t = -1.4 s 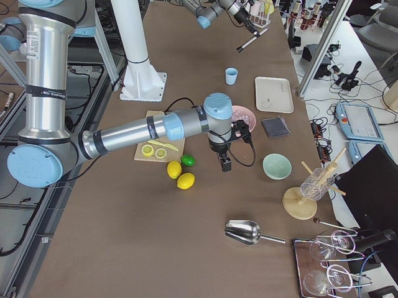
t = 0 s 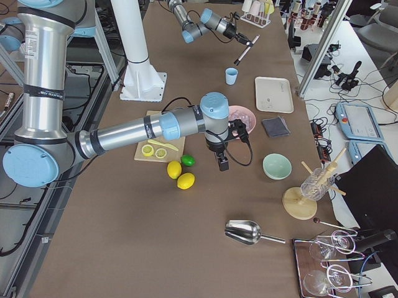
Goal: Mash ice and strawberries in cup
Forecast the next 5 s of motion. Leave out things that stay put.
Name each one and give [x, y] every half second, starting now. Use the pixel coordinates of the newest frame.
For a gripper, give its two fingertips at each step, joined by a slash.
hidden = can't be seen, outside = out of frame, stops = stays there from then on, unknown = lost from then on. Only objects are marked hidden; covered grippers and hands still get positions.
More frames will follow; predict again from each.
steel muddler with black tip: [247, 50] [244, 55] [241, 59] [240, 60] [242, 58] [243, 57] [242, 58] [242, 58] [246, 53] [251, 47] [252, 39]
robot's left gripper: [252, 46]/[253, 47] [249, 50]/[249, 51] [246, 54]/[246, 55] [245, 57]/[245, 59] [247, 51]/[247, 53] [250, 47]/[250, 49] [248, 54]/[248, 55] [245, 57]/[245, 59] [245, 58]/[245, 60] [255, 45]/[254, 47] [261, 34]/[261, 35]

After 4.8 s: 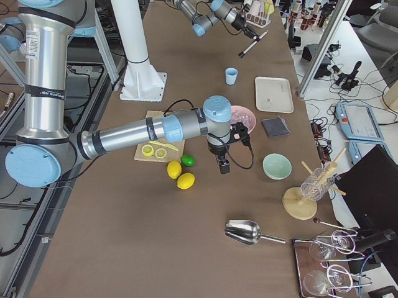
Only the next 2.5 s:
steel muddler with black tip: [253, 44] [251, 33] [240, 29] [230, 29] [229, 36] [229, 36]
robot's left gripper: [261, 38]/[261, 39] [256, 29]/[256, 30] [241, 29]/[241, 30] [233, 30]/[233, 31] [238, 27]/[237, 31] [250, 4]/[250, 7]

